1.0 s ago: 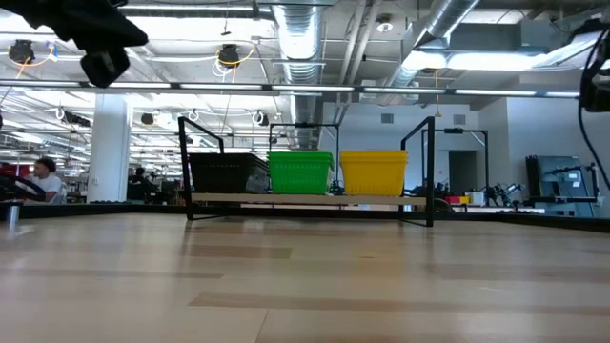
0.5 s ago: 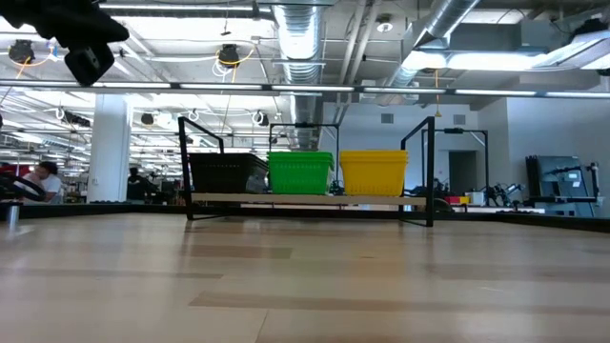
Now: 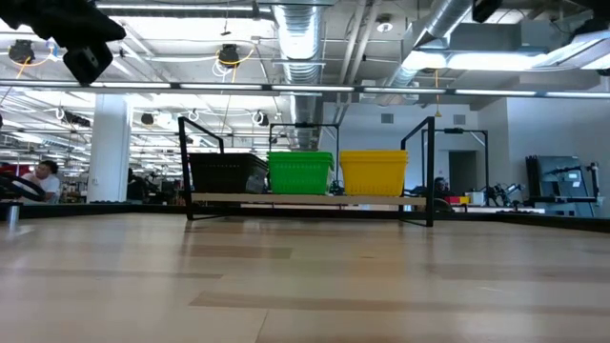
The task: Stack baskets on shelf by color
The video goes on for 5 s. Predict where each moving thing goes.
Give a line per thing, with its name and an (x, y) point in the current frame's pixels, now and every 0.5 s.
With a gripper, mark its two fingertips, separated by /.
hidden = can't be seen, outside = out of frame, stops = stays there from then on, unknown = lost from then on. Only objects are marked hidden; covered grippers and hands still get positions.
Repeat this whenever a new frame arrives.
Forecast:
left gripper: (125, 31)/(124, 35) (116, 35)/(115, 38) (111, 48)/(110, 52) (126, 42)/(125, 46) (140, 74)/(139, 78) (139, 84)/(138, 87) (143, 71)/(142, 75) (141, 56)/(140, 60) (140, 64)/(139, 68) (138, 70)/(138, 75) (134, 87)/(133, 91)
right gripper: outside outside outside outside (479, 1)/(480, 3) (478, 8)/(479, 11) (488, 22)/(489, 26) (490, 34)/(491, 38) (490, 43)/(491, 47) (488, 64)/(489, 68) (487, 92)/(488, 97)

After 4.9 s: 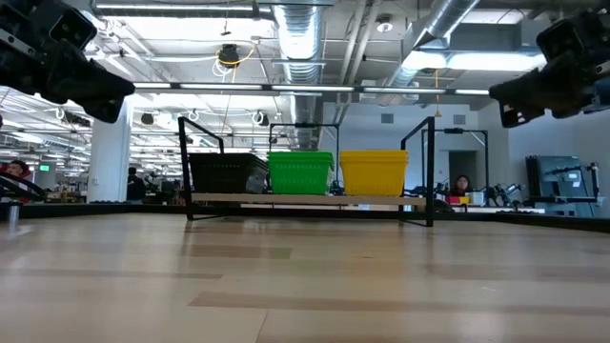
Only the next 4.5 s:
right gripper: (489, 90)/(490, 94) (481, 103)/(482, 107) stops

